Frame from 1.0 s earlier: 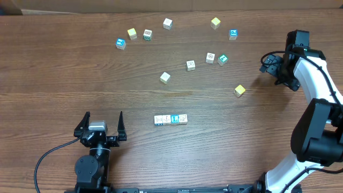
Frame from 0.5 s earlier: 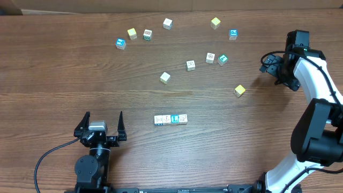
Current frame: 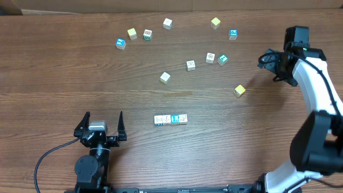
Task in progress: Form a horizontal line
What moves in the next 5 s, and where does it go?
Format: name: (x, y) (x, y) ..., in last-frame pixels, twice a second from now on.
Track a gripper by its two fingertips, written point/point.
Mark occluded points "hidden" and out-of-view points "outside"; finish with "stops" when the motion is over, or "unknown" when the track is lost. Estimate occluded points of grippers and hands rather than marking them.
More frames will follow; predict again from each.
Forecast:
robot's right gripper: (263, 64)/(286, 76) (269, 47)/(295, 60) (265, 41)/(294, 54) (239, 39)/(270, 39) (228, 77)/(255, 72) (224, 106)/(249, 99) (226, 116)/(250, 111) (232, 114)/(257, 110) (235, 112)/(263, 105) (231, 114)/(259, 105) (231, 113)/(259, 105)

